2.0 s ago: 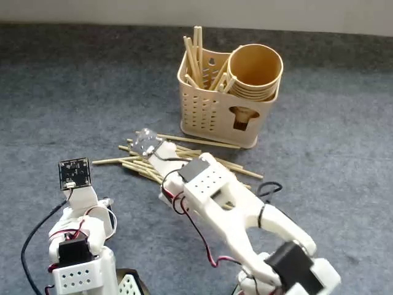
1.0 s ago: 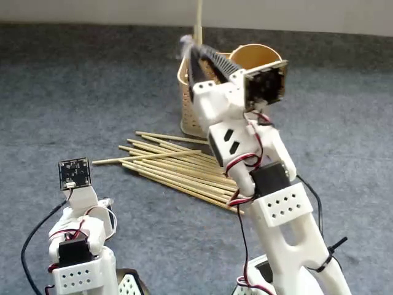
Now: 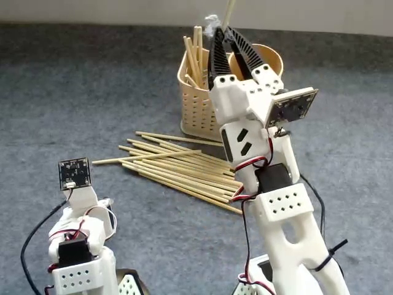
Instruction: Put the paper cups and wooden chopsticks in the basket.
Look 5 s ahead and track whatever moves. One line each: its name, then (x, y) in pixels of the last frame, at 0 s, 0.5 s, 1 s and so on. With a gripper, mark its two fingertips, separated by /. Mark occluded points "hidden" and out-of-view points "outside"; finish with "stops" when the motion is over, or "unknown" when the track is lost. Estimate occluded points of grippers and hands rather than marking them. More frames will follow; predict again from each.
wooden chopstick: (222, 37) (225, 37) (226, 22) (222, 44) (219, 66) (217, 79) stops
right gripper: (219, 28)/(228, 27) (222, 25)/(230, 25) (226, 2)/(234, 2) (225, 19)/(238, 16) (224, 36)/(241, 31) (229, 73)/(249, 66) (249, 108)/(261, 105) (255, 124)/(260, 124) (246, 182)/(251, 181) (244, 206)/(249, 206) (244, 209)/(249, 208)

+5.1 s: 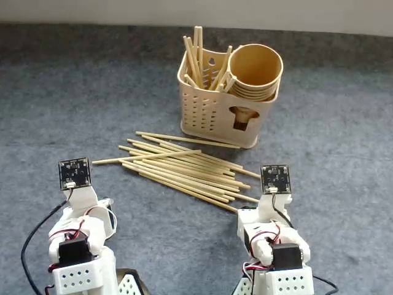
wooden chopstick: (147, 157) (147, 157) (147, 157) (147, 157) (147, 157) (147, 157) (147, 157) (141, 150) (134, 142) (131, 122) (128, 98)
left gripper: (102, 203)/(107, 202) (100, 207)/(105, 207) (94, 202)/(99, 203) (104, 184)/(111, 190) (114, 167)/(122, 176) (126, 159)/(132, 169) (139, 152)/(142, 163) (135, 146)/(139, 154) (132, 140)/(135, 144) (127, 122)/(131, 125) (123, 101)/(128, 104)

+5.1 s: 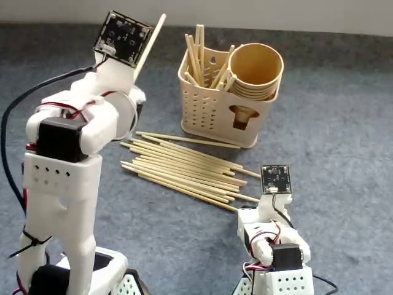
wooden chopstick: (127, 93) (159, 117) (177, 120) (178, 80) (188, 45) (200, 53) (207, 94) stops
left gripper: (122, 97)/(127, 100) (153, 120)/(158, 123) (172, 122)/(176, 125) (174, 80)/(179, 82) (185, 40)/(193, 41) (195, 46)/(206, 48) (189, 93)/(201, 96) (175, 168)/(183, 176) (177, 186)/(182, 195) (184, 179)/(188, 189) (183, 179)/(185, 184)

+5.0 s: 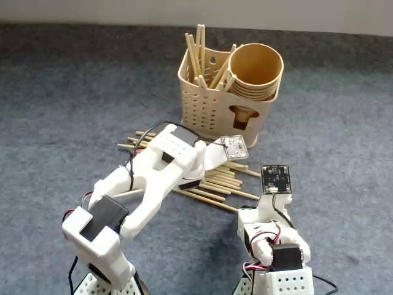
wooden chopstick: (170, 184) (172, 175) (186, 137) (201, 84) (202, 28) (187, 16) (187, 39) (188, 65) (189, 74) stops
left gripper: (183, 179)/(185, 184) (183, 169)/(185, 174) (191, 131)/(195, 134) (201, 78)/(206, 80) (199, 20)/(205, 21) (183, 3)/(190, 3) (182, 12)/(191, 13) (177, 30)/(190, 32) (172, 72)/(185, 77) (177, 143)/(186, 149) (174, 182)/(182, 191)

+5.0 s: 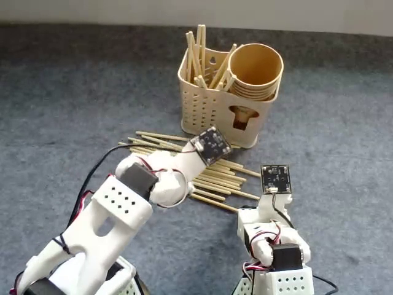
left gripper: (174, 182)/(182, 191) (179, 187)/(185, 196) (183, 190)/(187, 199) (185, 185)/(188, 191) (183, 182)/(186, 188) (179, 181)/(183, 188) (179, 183)/(183, 191) (181, 187)/(184, 196) (184, 190)/(186, 199) (189, 184)/(190, 193) (192, 185)/(193, 193)

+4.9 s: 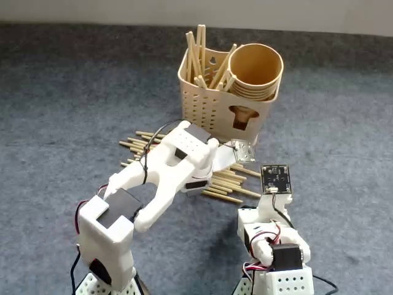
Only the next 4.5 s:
wooden chopstick: (189, 188) (185, 195) (185, 201) (185, 202) (185, 200) (182, 193) (177, 183) (171, 154) (165, 125) (179, 60)
left gripper: (192, 183)/(193, 192) (192, 193)/(193, 198) (193, 199)/(194, 204) (194, 199)/(195, 204) (195, 197)/(196, 202) (189, 189)/(190, 194) (182, 178)/(184, 183) (173, 147)/(177, 151) (165, 116)/(170, 118) (175, 49)/(182, 50)

